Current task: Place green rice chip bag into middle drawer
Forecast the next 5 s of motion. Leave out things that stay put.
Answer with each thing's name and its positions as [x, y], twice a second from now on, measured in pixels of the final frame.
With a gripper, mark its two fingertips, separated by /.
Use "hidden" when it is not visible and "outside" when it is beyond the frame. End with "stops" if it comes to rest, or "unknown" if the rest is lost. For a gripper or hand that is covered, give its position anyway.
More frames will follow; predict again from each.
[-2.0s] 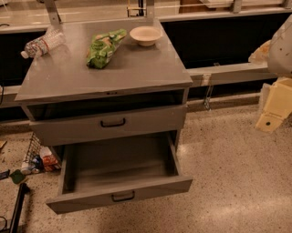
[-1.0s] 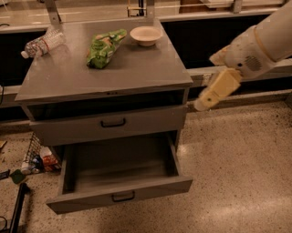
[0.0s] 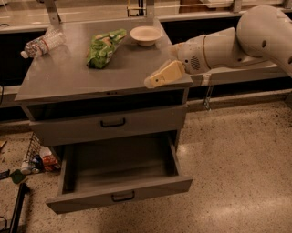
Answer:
green rice chip bag: [104, 47] [104, 47] [104, 47] [104, 47] [104, 47] [102, 47] [96, 49] [95, 47] [98, 48] [102, 52] [105, 60]
robot gripper: [146, 84]/[168, 49] [138, 81]/[161, 48] [124, 78]/[146, 47] [110, 71]/[131, 43] [96, 65]/[117, 39] [88, 60]/[106, 38] [89, 57]/[100, 42] [90, 54]/[94, 43] [94, 54]/[95, 45] [100, 58]/[100, 48] [108, 66]/[106, 56]

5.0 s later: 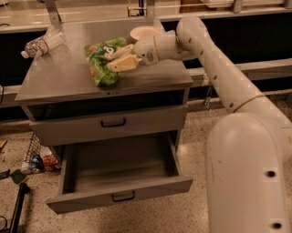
green rice chip bag: [105, 60] [108, 73] [109, 91] [111, 109] [116, 127] [120, 144] [123, 153] [121, 155] [117, 162] stops
robot gripper: [108, 66]/[106, 56] [113, 81]/[112, 72] [117, 96]/[115, 89] [122, 110]/[118, 107] [125, 127]/[122, 123] [129, 144]/[125, 141] [131, 153]/[128, 150] [129, 155]/[126, 152] [124, 161]/[121, 158] [123, 159]/[120, 157] [121, 159]/[119, 157]

